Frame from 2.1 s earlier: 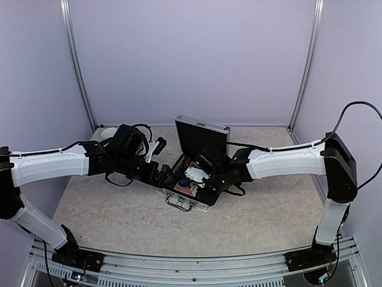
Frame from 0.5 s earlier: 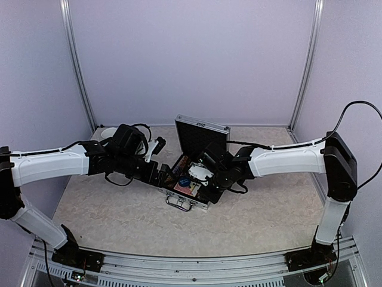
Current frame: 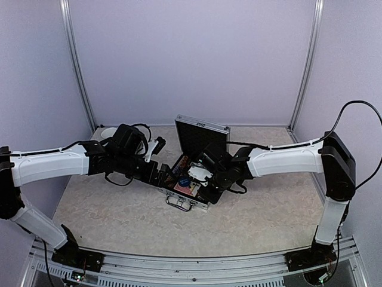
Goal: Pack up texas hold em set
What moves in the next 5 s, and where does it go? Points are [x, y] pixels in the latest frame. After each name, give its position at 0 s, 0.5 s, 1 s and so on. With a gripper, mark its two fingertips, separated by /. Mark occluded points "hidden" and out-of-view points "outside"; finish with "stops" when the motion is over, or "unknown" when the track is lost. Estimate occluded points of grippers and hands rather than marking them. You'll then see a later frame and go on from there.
robot's left gripper: [157, 175]/[176, 180] [157, 175]/[175, 180] [157, 176]/[175, 180] [157, 176]/[175, 181] [156, 176]/[174, 180] [155, 176]/[173, 180] [155, 176]/[173, 180] [151, 168]/[169, 169] [159, 161]/[176, 159] [157, 163]/[175, 162] [151, 166]/[170, 164]
robot's right gripper: [202, 196]/[203, 195] [203, 197]/[203, 197] [203, 197]/[203, 197] [201, 198]/[204, 193] [200, 193]/[200, 192] [200, 197]/[200, 197] [200, 196]/[200, 196] [205, 176]/[217, 163] [216, 134]/[234, 121] [213, 130]/[230, 120] [204, 154]/[216, 145]

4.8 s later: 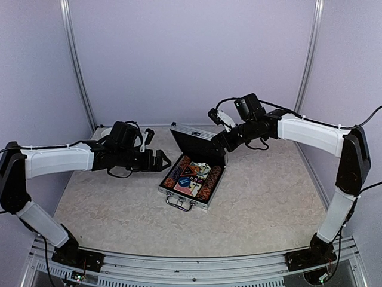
silver aluminium poker case: [194, 167] [193, 172] [192, 177] stops
robot's left gripper: [152, 165]/[170, 164] [143, 171]/[162, 170] [148, 197]/[166, 199] [163, 205]/[179, 205] [169, 201]/[183, 201] [172, 198]/[186, 198] [156, 194]/[169, 192] [152, 193]/[166, 191] [151, 194]/[166, 192] [151, 195]/[165, 192] [159, 196]/[172, 193]
robot's right gripper: [206, 150]/[218, 142] [195, 164]/[207, 153] [188, 189]/[199, 179] [193, 192]/[205, 182] [201, 200]/[213, 191] [193, 217]/[205, 209] [176, 223]/[193, 215] [173, 218]/[192, 211] [171, 215]/[191, 210] [171, 213]/[191, 208] [175, 211]/[194, 207]

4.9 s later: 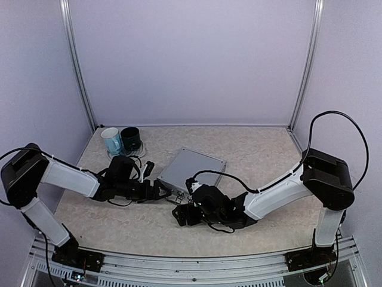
robot's left gripper: [157, 196]/[170, 193] [168, 196]/[179, 192] [174, 196]/[181, 191] [177, 191]/[183, 186] [176, 188]/[182, 184] [165, 195]/[173, 190] [175, 201]/[186, 197] [177, 199]/[190, 194] [181, 200]/[194, 193] [185, 198]/[194, 187] [186, 197]/[193, 186]
robot's right gripper: [173, 212]/[193, 208] [186, 205]/[206, 200] [191, 205]/[211, 200] [189, 210]/[206, 202] [180, 210]/[194, 202] [177, 208]/[189, 200] [194, 201]/[207, 194] [199, 205]/[212, 198] stops

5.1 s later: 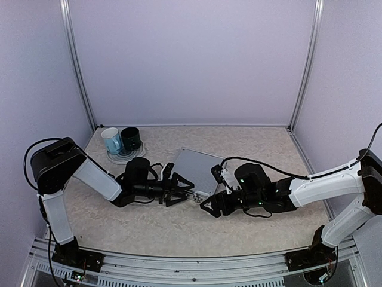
robot's left gripper: [186, 197]/[193, 186] [185, 196]/[192, 185] [185, 196]/[192, 183] [186, 195]/[191, 181] [175, 192]/[186, 183] [177, 199]/[189, 194] [183, 198]/[194, 195] [186, 194]/[195, 189] [185, 193]/[194, 187] [184, 195]/[193, 189] [184, 197]/[196, 190]
robot's right gripper: [201, 205]/[214, 199] [201, 205]/[214, 199] [201, 207]/[214, 200] [201, 207]/[214, 201] [194, 214]/[208, 207] [193, 211]/[208, 205] [197, 204]/[212, 198] [200, 208]/[213, 203] [188, 202]/[201, 197] [186, 196]/[198, 191] [187, 198]/[198, 192]

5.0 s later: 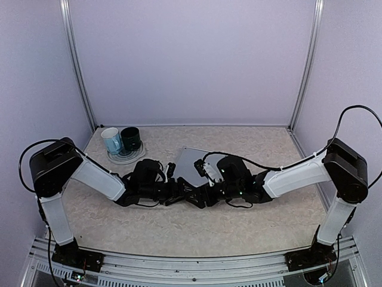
robot's left gripper: [184, 197]/[196, 190] [185, 200]/[194, 197] [190, 198]/[199, 196] [191, 199]/[197, 194] [191, 199]/[196, 194] [192, 195]/[196, 191] [192, 194]/[196, 191] stops
robot's right gripper: [187, 198]/[198, 192] [189, 201]/[201, 195] [191, 198]/[202, 192] [190, 196]/[202, 190] [190, 194]/[201, 188] [190, 194]/[201, 188] [190, 194]/[202, 187] [190, 193]/[201, 187] [191, 192]/[202, 186] [195, 192]/[208, 185] [206, 187]/[219, 178]

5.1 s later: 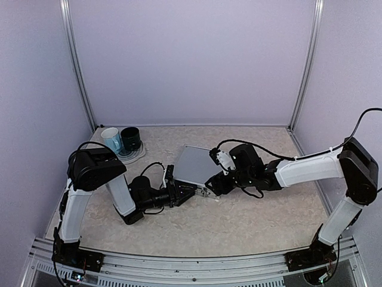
robot's left gripper: [194, 192]/[196, 187] [194, 192]/[196, 185] [194, 192]/[196, 185] [194, 192]/[196, 185] [194, 192]/[195, 185] [193, 192]/[195, 185] [193, 192]/[195, 184] [193, 191]/[194, 184] [194, 190]/[195, 182] [192, 192]/[193, 184] [180, 186]/[186, 183]
robot's right gripper: [206, 185]/[219, 176] [204, 182]/[216, 173] [204, 186]/[217, 178] [204, 187]/[216, 179] [203, 195]/[215, 188] [195, 209]/[206, 206] [191, 204]/[202, 202] [193, 203]/[204, 200] [199, 199]/[211, 192] [204, 197]/[217, 188] [198, 191]/[210, 181]

